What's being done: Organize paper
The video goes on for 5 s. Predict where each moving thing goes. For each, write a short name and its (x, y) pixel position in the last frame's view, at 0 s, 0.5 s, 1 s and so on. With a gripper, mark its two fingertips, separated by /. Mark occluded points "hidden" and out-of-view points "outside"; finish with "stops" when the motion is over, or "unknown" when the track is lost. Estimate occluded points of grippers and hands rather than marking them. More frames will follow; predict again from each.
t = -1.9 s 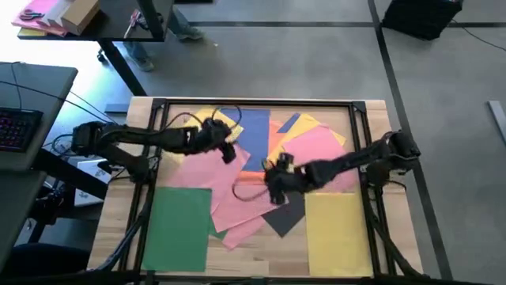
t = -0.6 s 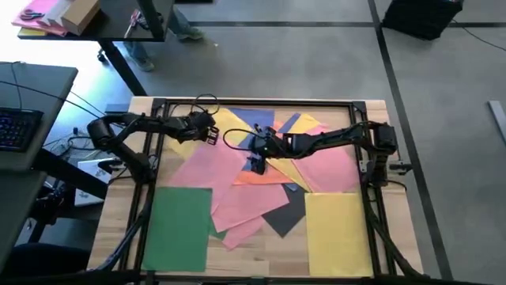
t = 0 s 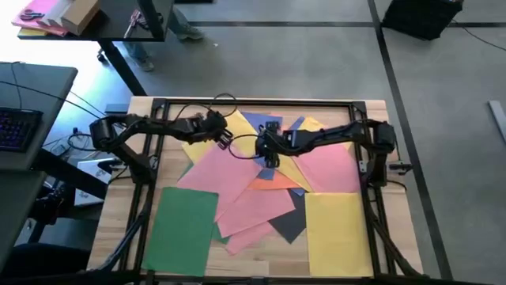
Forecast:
yellow paper sheet: (223, 142) (223, 142) (223, 142) (224, 142) (229, 139) (248, 146) (276, 173) (304, 199) (320, 216) (318, 219) (316, 222)
left gripper: (230, 141)/(227, 138) (221, 142)/(217, 139) (221, 142)/(217, 139) (221, 142)/(218, 139) (221, 138)/(217, 131) (220, 134)/(215, 123) (222, 138)/(218, 130) (224, 143)/(220, 136) (225, 148)/(222, 142) (226, 154)/(222, 148) (226, 160)/(223, 154)
right gripper: (257, 158)/(260, 126) (253, 156)/(254, 131) (247, 155)/(247, 136) (247, 153)/(245, 136) (249, 152)/(248, 136) (259, 161)/(258, 147) (277, 192)/(278, 185) (294, 223)/(297, 222) (300, 239)/(304, 240) (290, 230)/(295, 229) (280, 221)/(285, 218)

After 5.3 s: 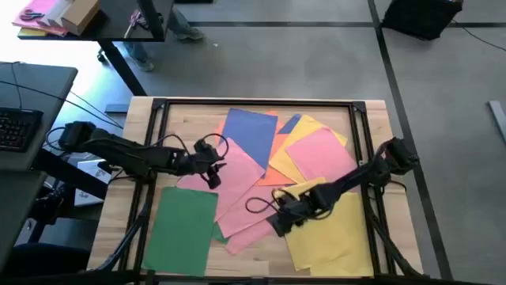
yellow paper sheet: (315, 223) (315, 223) (315, 223) (315, 223) (319, 226) (328, 234) (336, 239) (338, 235) (339, 232) (339, 231) (338, 226)
yellow paper sheet: (337, 234) (337, 234) (337, 234) (337, 234) (337, 234) (337, 234) (337, 234) (337, 231) (338, 228) (338, 227) (338, 222)
left gripper: (226, 164)/(224, 158) (240, 177)/(238, 172) (235, 186)/(234, 182) stops
right gripper: (274, 216)/(279, 211) (281, 208)/(283, 195) (280, 214)/(282, 197) (273, 207)/(277, 192) (278, 210)/(281, 196) (284, 218)/(286, 203) (287, 228)/(289, 213) (287, 228)/(289, 214) (289, 219)/(292, 206) (291, 216)/(295, 203) (289, 211)/(294, 199)

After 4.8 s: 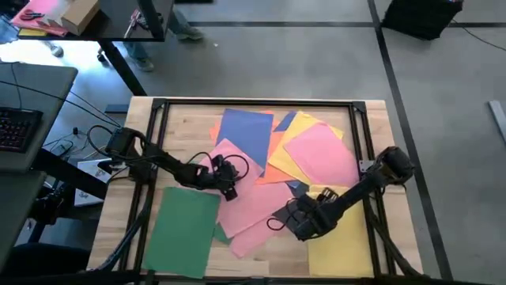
left gripper: (235, 186)/(234, 182) (235, 186)/(234, 182) (235, 186)/(234, 182) (235, 186)/(234, 182) (235, 186)/(234, 182) (235, 186)/(234, 182) (237, 183)/(236, 178) (241, 179)/(239, 174) stops
right gripper: (290, 216)/(294, 203) (297, 207)/(301, 197) (310, 201)/(312, 195) (311, 190)/(313, 182) (308, 191)/(310, 183) (305, 191)/(307, 184) (299, 197)/(302, 186) (292, 203)/(296, 189) (285, 211)/(291, 194) stops

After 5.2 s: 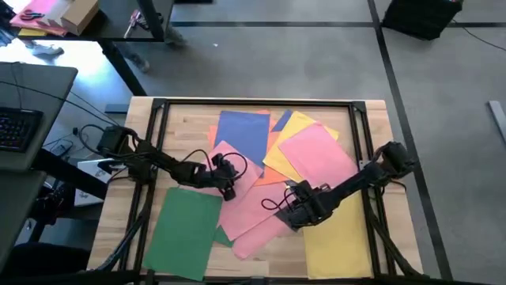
yellow paper sheet: (335, 233) (336, 232) (335, 230) (329, 226) (323, 223) (323, 223) (323, 223) (323, 222) (322, 221) stops
yellow paper sheet: (335, 230) (336, 229) (336, 227) (330, 223) (323, 220) stops
left gripper: (241, 178)/(240, 173) (241, 178)/(240, 173) (239, 178)/(238, 173) (241, 180)/(240, 174) (248, 187)/(247, 180) stops
right gripper: (282, 213)/(289, 196) (285, 212)/(292, 196) (298, 220)/(302, 200) (302, 222)/(306, 199) (301, 223)/(304, 199) (323, 270)/(328, 263) (325, 273)/(330, 265) (325, 272)/(330, 264) (326, 268)/(331, 261) (329, 265)/(333, 258) (331, 261)/(335, 255)

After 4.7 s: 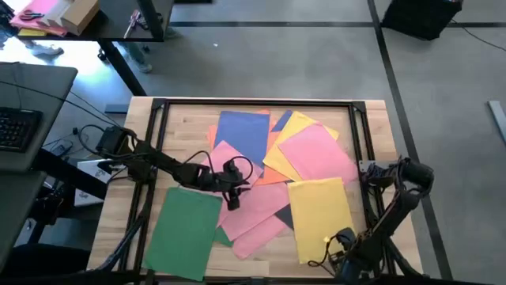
yellow paper sheet: (322, 219) (320, 217) (320, 217) (329, 230) (330, 231) (336, 237) stops
yellow paper sheet: (322, 219) (320, 216) (320, 216) (329, 229) (330, 231) (336, 237) stops
left gripper: (251, 189)/(249, 183) (251, 189)/(249, 183) (250, 189)/(248, 183) (249, 190)/(247, 184) (249, 190)/(247, 184) (248, 190)/(247, 184) (248, 187)/(247, 181) (252, 169)/(251, 163) (259, 162)/(258, 154) (259, 170)/(259, 158) (259, 178)/(261, 162)
right gripper: (330, 264)/(334, 257) (332, 260)/(335, 253) (320, 241)/(324, 234) (329, 255)/(332, 249) (319, 240)/(323, 234) (319, 238)/(323, 232) (316, 229)/(319, 222) (297, 200)/(299, 190) (281, 168)/(282, 161) (286, 164)/(287, 158) (290, 161)/(291, 155)

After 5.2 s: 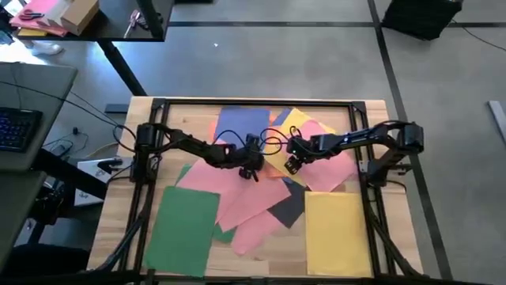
yellow paper sheet: (299, 146) (299, 146) (299, 146) (293, 144) (284, 144) (268, 142) (251, 143) (231, 141) (216, 152) (215, 169) (252, 172)
pink paper sheet: (318, 157) (318, 157) (318, 157) (313, 156) (306, 155) (293, 151) (279, 147) (274, 146) (272, 145) stops
left gripper: (259, 181)/(262, 164) (260, 180)/(264, 162) (262, 181)/(265, 161) (258, 180)/(261, 156) (251, 178)/(255, 153) (240, 176)/(243, 150) (221, 172)/(224, 145) (203, 141)/(204, 130) (196, 126)/(196, 123) (203, 134)/(207, 131) (252, 156)/(257, 153)
right gripper: (292, 159)/(293, 154) (292, 159)/(293, 154) (292, 159)/(293, 154) (292, 156)/(293, 151) (291, 156)/(292, 151) (287, 160)/(288, 155) (280, 161)/(281, 156) (279, 159)/(280, 155) (279, 158)/(280, 154) (281, 160)/(282, 154) (304, 171)/(306, 161)

